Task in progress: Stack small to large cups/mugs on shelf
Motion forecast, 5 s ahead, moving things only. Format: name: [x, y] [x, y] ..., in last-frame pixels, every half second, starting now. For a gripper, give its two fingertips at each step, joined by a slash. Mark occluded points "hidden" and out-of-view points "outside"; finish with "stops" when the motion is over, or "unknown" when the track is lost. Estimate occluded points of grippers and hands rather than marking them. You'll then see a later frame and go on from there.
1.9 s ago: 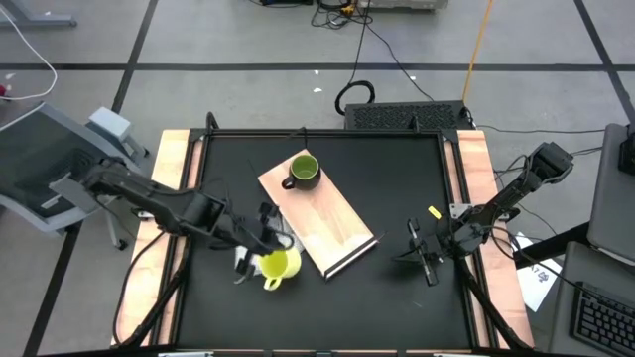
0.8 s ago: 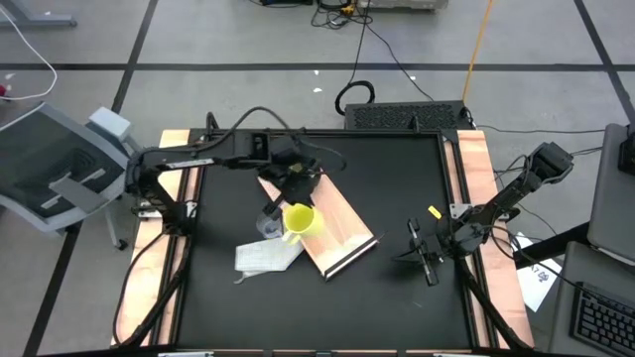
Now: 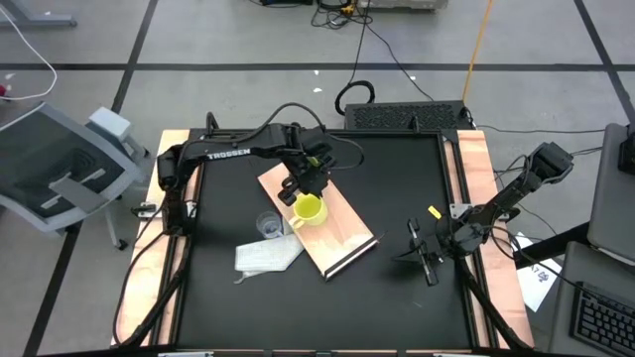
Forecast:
yellow mug: [310, 210] [310, 209] [311, 211] [311, 213] [313, 213] [316, 213] [319, 214] stops
left gripper: [317, 200]/[321, 196] [317, 199]/[321, 195] [319, 202]/[322, 198] [320, 204]/[324, 200] [322, 204]/[326, 200] [324, 204]/[328, 200] [326, 204]/[331, 200] [328, 204]/[333, 199] [326, 200]/[335, 193] [298, 207]/[306, 189] [278, 212]/[284, 195]

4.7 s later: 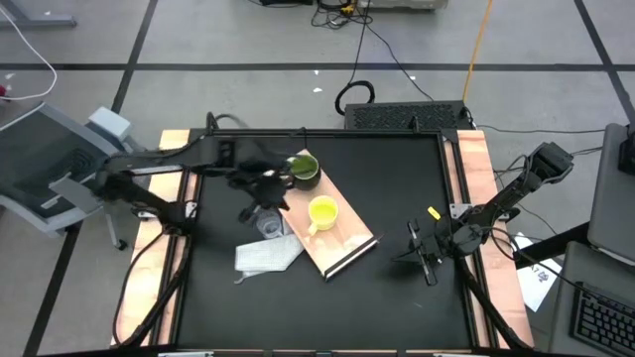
left gripper: [287, 209]/[294, 187] [273, 214]/[278, 200] [258, 219]/[262, 212] [250, 223]/[253, 220] [251, 227]/[252, 224] [251, 229]/[252, 226] stops
right gripper: [391, 258]/[392, 260] [391, 258]/[392, 260] [392, 258]/[393, 260] [387, 247]/[388, 250] [375, 221]/[375, 224] [362, 199]/[362, 203] [348, 194]/[348, 200] [333, 188]/[333, 196] [324, 186]/[324, 195] [324, 190]/[323, 200] [323, 195]/[322, 204]

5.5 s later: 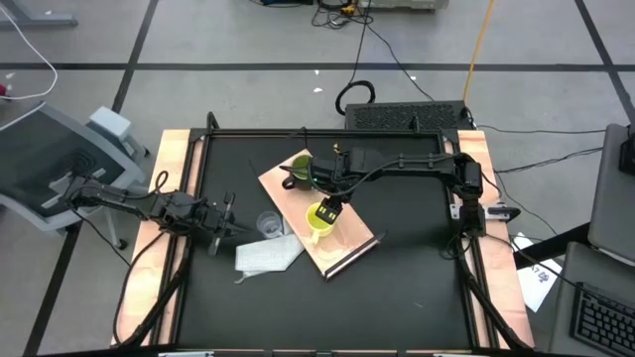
left gripper: [250, 233]/[251, 230] [250, 233]/[251, 230] [249, 236]/[250, 233] [249, 238]/[250, 235] [249, 239]/[250, 236] [248, 239]/[249, 236] [248, 239]/[249, 236] [248, 239]/[249, 236] [247, 242]/[248, 239] [245, 246]/[247, 243] [246, 237]/[247, 234]
right gripper: [323, 202]/[322, 208] [322, 202]/[322, 208] [323, 198]/[324, 204] [323, 196]/[325, 202] [322, 199]/[324, 205] [325, 198]/[327, 204] [326, 199]/[328, 205] [324, 200]/[326, 207] [325, 198]/[327, 208] [329, 196]/[330, 208] [335, 203]/[334, 216]

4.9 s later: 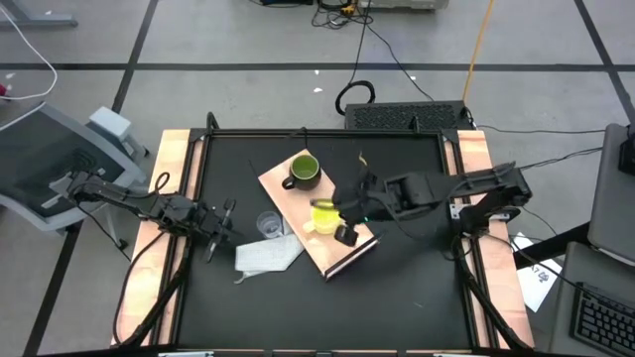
left gripper: [245, 239]/[246, 236] [250, 227]/[251, 224] [252, 223]/[252, 220] [253, 222]/[253, 218] [254, 218]/[254, 211] [255, 219]/[254, 209] [259, 226]/[258, 212] [265, 227]/[267, 210] [267, 225]/[270, 210] stops
right gripper: [332, 199]/[331, 212] [345, 216]/[344, 229] [368, 208]/[368, 212] [372, 212]/[372, 215] [371, 214]/[371, 217] [371, 214]/[371, 217] [371, 215]/[371, 218] [371, 217]/[371, 220] [371, 218]/[371, 221] [371, 220]/[371, 223] [372, 224]/[372, 227]

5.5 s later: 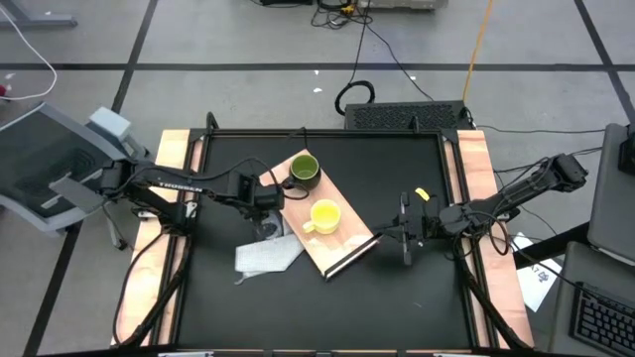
clear plastic cup: [269, 225] [271, 236] [275, 273] [277, 289] [276, 298] [275, 306] stops
white face mask: [268, 255] [268, 255] [268, 258] [270, 265] stops
left gripper: [268, 219]/[270, 213] [270, 231]/[272, 225] [272, 268]/[275, 263] [273, 284]/[277, 279] [272, 293]/[276, 288] [271, 301]/[275, 297] [275, 299]/[279, 295] [275, 300]/[279, 296] [273, 302]/[278, 295] [270, 302]/[279, 293] [264, 292]/[274, 281]

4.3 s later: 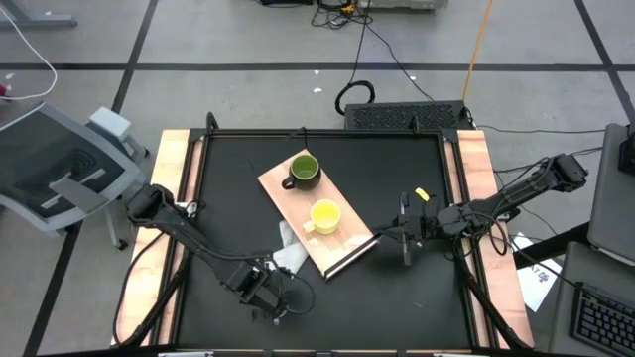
left gripper: [271, 302]/[278, 294] [270, 301]/[281, 292] [256, 278]/[265, 265] [247, 261]/[254, 247] [247, 258]/[253, 244] [247, 257]/[254, 243] [247, 256]/[254, 242] [247, 256]/[254, 242] [247, 256]/[254, 242] [247, 258]/[254, 246] [254, 270]/[261, 263]
right gripper: [372, 228]/[372, 231] [372, 228]/[372, 231] [373, 232]/[373, 235] [372, 233]/[373, 237] [344, 240]/[346, 246] [313, 252]/[316, 261] [300, 263]/[303, 273] [291, 273]/[295, 283] [291, 282]/[295, 291] [300, 278]/[305, 289] [327, 259]/[333, 276]

